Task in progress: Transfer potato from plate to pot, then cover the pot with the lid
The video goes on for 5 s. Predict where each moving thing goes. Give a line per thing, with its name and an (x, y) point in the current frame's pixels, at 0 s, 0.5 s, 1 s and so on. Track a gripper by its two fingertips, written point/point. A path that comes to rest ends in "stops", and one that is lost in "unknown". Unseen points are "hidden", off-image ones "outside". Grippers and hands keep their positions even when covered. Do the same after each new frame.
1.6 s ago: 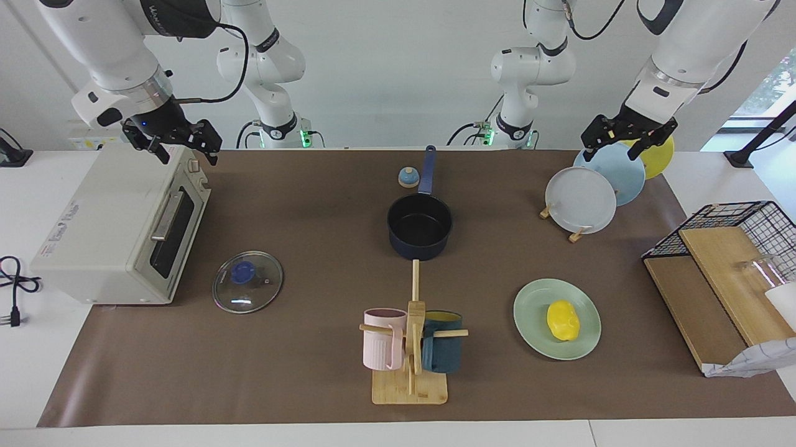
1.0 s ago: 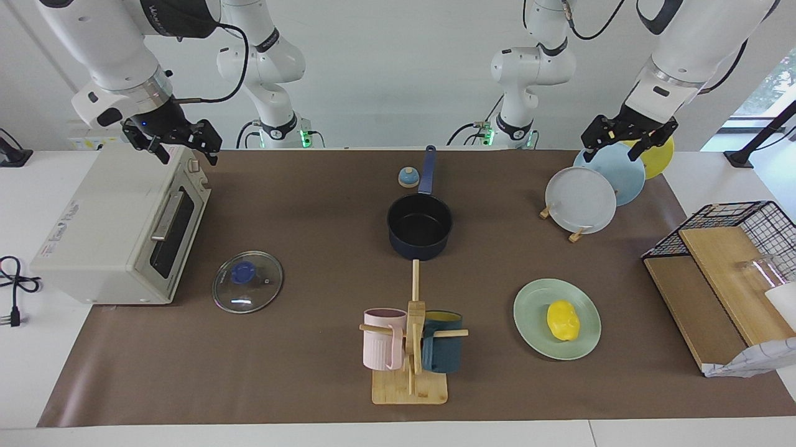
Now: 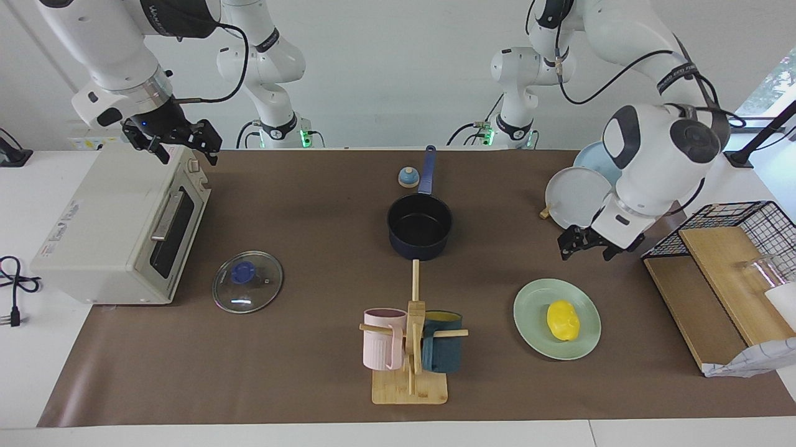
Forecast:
yellow potato: (563, 320) (563, 320) (564, 321) (565, 323) (566, 322) (569, 321) (552, 279) (489, 195) (444, 198) (417, 213) (418, 220)
robot's left gripper: (567, 257)/(606, 257) (561, 310)/(599, 312) (555, 320)/(592, 322) (548, 320)/(585, 323) (550, 322)/(586, 325) (556, 324)/(582, 326) (549, 249)/(577, 249) (454, 190)/(480, 190) (402, 206)/(425, 205) (402, 216)/(425, 216) (405, 223)/(427, 222)
robot's right gripper: (168, 160)/(213, 162) (168, 160)/(213, 162) (168, 160)/(213, 162) (168, 160)/(213, 162) (168, 160)/(213, 162) (168, 160)/(213, 162) (169, 165)/(215, 164) (188, 213)/(231, 210) (218, 259)/(257, 250) (225, 271)/(261, 258) (229, 280)/(265, 267)

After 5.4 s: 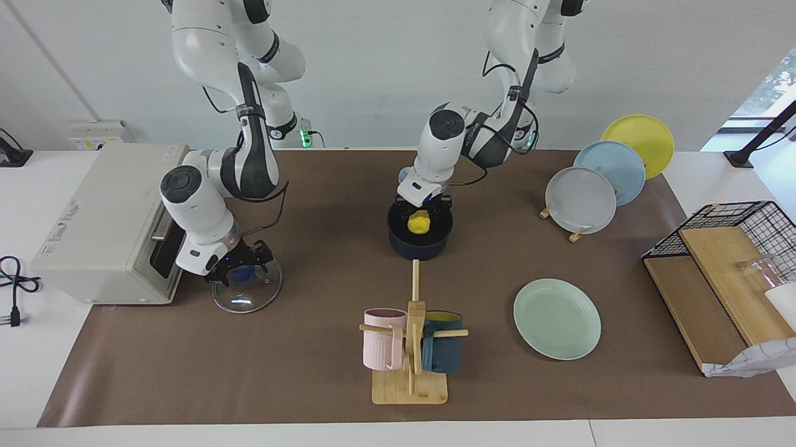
glass lid with blue knob: (247, 282) (247, 282) (247, 282) (245, 282) (245, 278) (295, 262) (364, 235) (411, 216) (418, 217) stops
robot's left gripper: (406, 224)/(428, 224) (404, 223)/(427, 223) (400, 221)/(432, 222) (415, 213)/(449, 213) (499, 180)/(538, 181) (589, 171)/(631, 173) (592, 155)/(635, 157) (595, 159)/(638, 156) (591, 165)/(634, 162) (588, 160)/(630, 157) (584, 159)/(627, 158)
robot's right gripper: (227, 286)/(263, 274) (226, 285)/(261, 273) (231, 283)/(259, 274) (235, 283)/(257, 275) (235, 279)/(257, 271) (287, 260)/(310, 254) (373, 224)/(396, 222) (401, 212)/(423, 211) (409, 214)/(431, 212) stops

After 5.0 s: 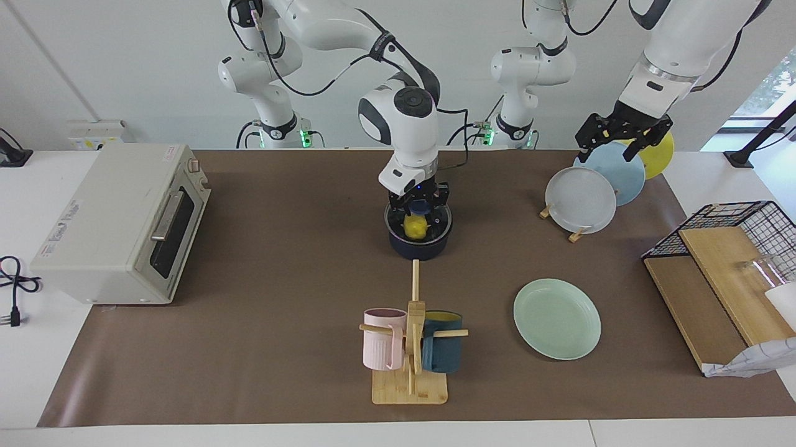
robot's right gripper: (409, 215)/(430, 214) (409, 216)/(430, 214) (410, 217)/(431, 215) (410, 217)/(432, 216) (394, 212)/(430, 211) (292, 193)/(335, 192) (232, 172)/(276, 171) (207, 163)/(252, 164) (192, 164)/(236, 166) stops

